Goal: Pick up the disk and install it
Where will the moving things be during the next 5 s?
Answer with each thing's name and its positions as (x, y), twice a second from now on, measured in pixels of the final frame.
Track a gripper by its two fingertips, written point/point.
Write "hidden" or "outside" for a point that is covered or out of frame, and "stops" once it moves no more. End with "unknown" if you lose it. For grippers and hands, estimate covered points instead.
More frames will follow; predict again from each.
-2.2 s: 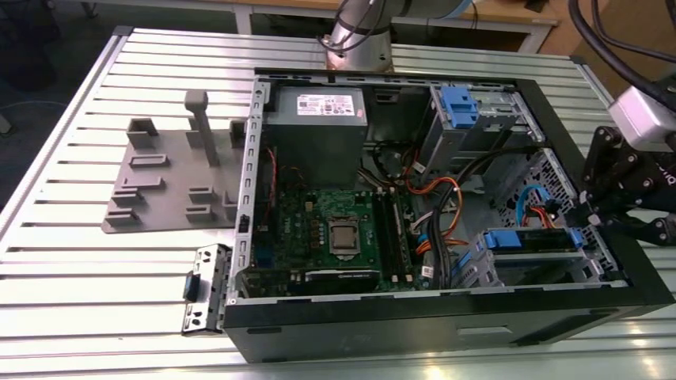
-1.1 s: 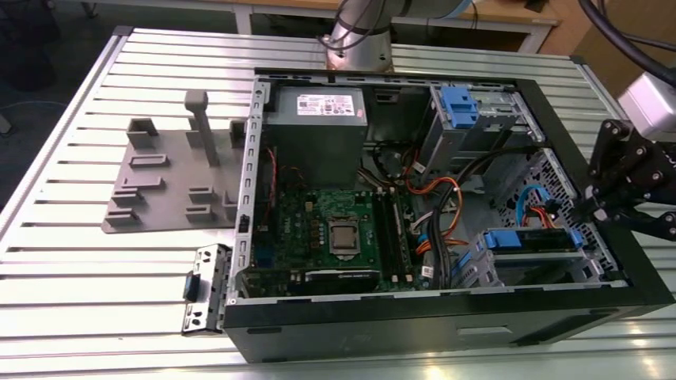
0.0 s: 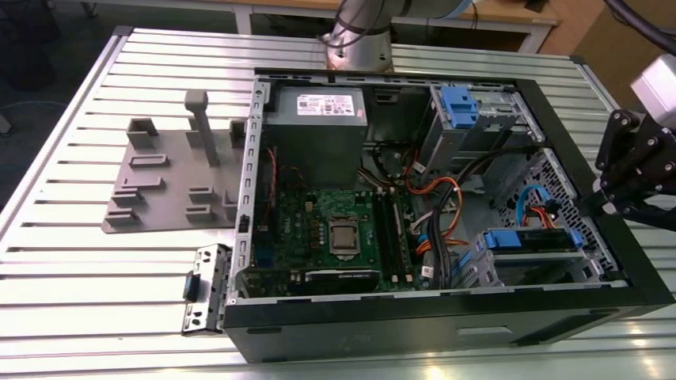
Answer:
gripper: (589, 210)/(589, 210) (593, 207)/(593, 207) (593, 206)/(593, 207) (593, 206)/(593, 206) (593, 205)/(594, 208) (589, 197)/(598, 216) (583, 196)/(593, 217) (561, 192)/(570, 213) (553, 194)/(562, 215) stops

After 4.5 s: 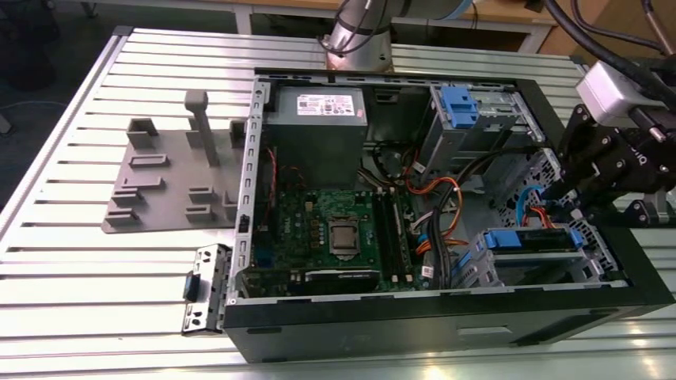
gripper: (551, 197)/(560, 218) (551, 197)/(560, 218) (554, 204)/(557, 212) (554, 206)/(556, 211) (553, 206)/(555, 211) (550, 210)/(552, 215) (548, 214)/(551, 219) (547, 218)/(550, 223) (546, 221)/(549, 226) (544, 223)/(547, 228) (542, 225)/(545, 230)

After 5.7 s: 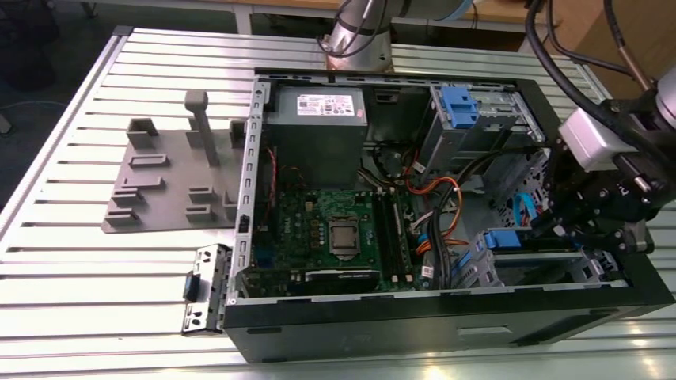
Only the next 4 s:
gripper: (541, 227)/(543, 232) (539, 228)/(541, 233) (539, 228)/(541, 234) (537, 226)/(543, 237) (543, 221)/(548, 232) (546, 217)/(551, 228) (552, 222)/(552, 222) (556, 220)/(556, 220) (567, 211)/(567, 211)

